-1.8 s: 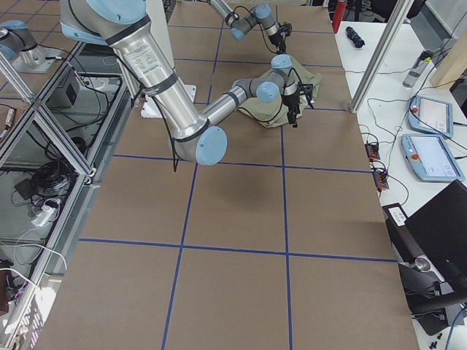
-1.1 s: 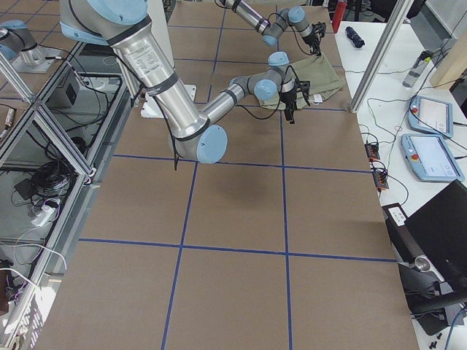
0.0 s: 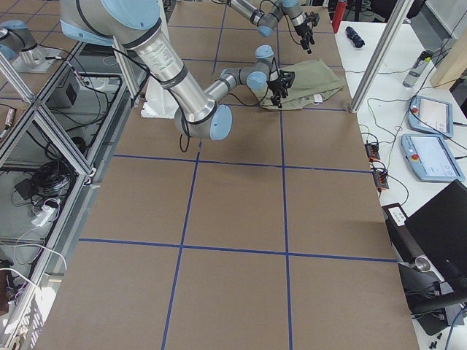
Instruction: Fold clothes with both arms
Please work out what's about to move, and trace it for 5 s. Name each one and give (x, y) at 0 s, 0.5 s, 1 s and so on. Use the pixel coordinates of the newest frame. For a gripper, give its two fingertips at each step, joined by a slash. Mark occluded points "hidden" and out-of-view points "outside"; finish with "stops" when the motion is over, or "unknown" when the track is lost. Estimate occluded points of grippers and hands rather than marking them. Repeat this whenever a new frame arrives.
olive green shirt: (301, 85) (301, 85) (301, 85) (301, 85) (294, 89) (277, 98) (267, 104) stops
robot's right gripper: (282, 100)/(278, 109) (279, 103)/(276, 111) (277, 107)/(276, 110) (276, 106)/(276, 107) (255, 110)/(255, 110) (232, 116)/(232, 116) (224, 116)/(223, 117) (227, 109)/(225, 118) (248, 104)/(247, 114) (259, 106)/(259, 114) (260, 110)/(260, 116)

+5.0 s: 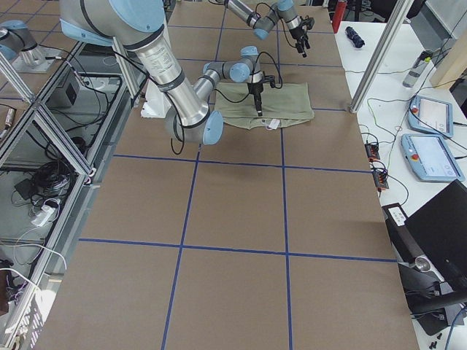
robot's right gripper: (260, 110)/(260, 116) (260, 111)/(261, 117) (260, 112)/(261, 117) (260, 113)/(261, 117) (261, 115)/(261, 115) (259, 119)/(259, 119) (258, 118)/(260, 123) (252, 106)/(253, 115) (239, 106)/(238, 115) (231, 111)/(231, 119) (227, 113)/(227, 120)

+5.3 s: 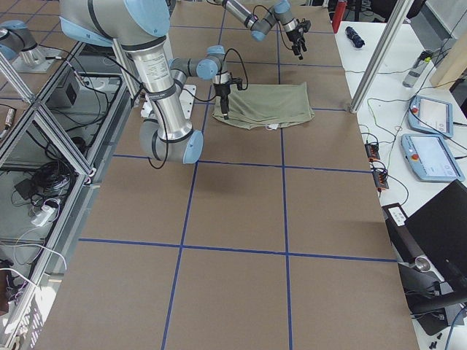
robot's right gripper: (229, 108)/(228, 116) (231, 112)/(229, 118) (231, 116)/(231, 117) (231, 121)/(231, 121) (231, 120)/(231, 123) (244, 105)/(244, 115) (268, 103)/(269, 112) (275, 111)/(278, 120) (274, 115)/(277, 125) (275, 120)/(278, 129) (281, 132)/(285, 140)

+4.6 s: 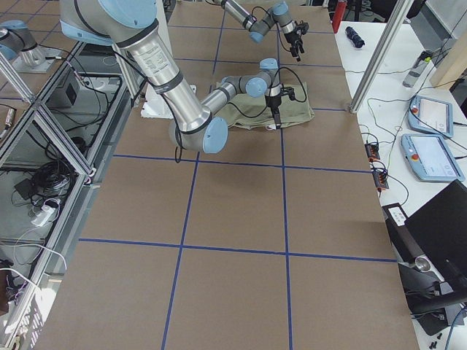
robot's left gripper: (302, 55)/(299, 62) (302, 55)/(299, 62) (300, 56)/(297, 62) (275, 62)/(273, 64) (240, 66)/(240, 66) (224, 76)/(227, 75) (220, 83)/(223, 82) (218, 86)/(222, 85) stops
robot's right gripper: (276, 120)/(278, 129) (281, 134)/(285, 142) (282, 126)/(286, 137) (267, 112)/(266, 126) (241, 101)/(235, 116) (231, 95)/(225, 111) (230, 95)/(223, 111) (230, 95)/(223, 111) (229, 95)/(222, 111) (228, 97)/(221, 112) (228, 104)/(219, 117)

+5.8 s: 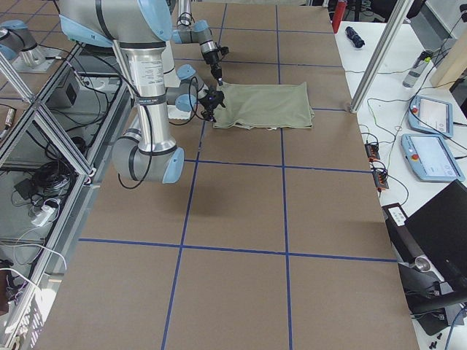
olive green shirt: (264, 106) (264, 106) (264, 106) (265, 106) (260, 102) (254, 97) (251, 98) (250, 100) (251, 101) stops
robot's left gripper: (221, 87)/(221, 87) (221, 87)/(221, 87) (221, 87)/(221, 87) (221, 87)/(221, 87) (221, 85)/(221, 85) (215, 65)/(215, 65) (215, 47)/(215, 47) (241, 64)/(241, 64) (259, 66)/(260, 67) (266, 75)/(267, 75) (268, 79)/(268, 79)
robot's right gripper: (224, 108)/(216, 121) (224, 109)/(216, 121) (224, 110)/(217, 121) (224, 112)/(221, 116) (224, 111)/(224, 111) (221, 91)/(221, 92) (218, 78)/(217, 79) (240, 88)/(239, 88) (259, 98)/(259, 99) (264, 102)/(264, 102) (265, 104)/(265, 105)

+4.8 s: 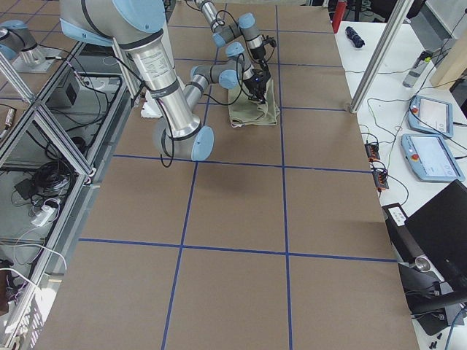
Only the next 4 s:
robot's right gripper: (265, 103)/(264, 104) (268, 101)/(265, 106) (265, 91)/(259, 102) (262, 100)/(256, 112) (276, 106)/(270, 116) (295, 114)/(290, 123) (288, 100)/(283, 110) (278, 105)/(274, 114) (275, 111)/(273, 116)

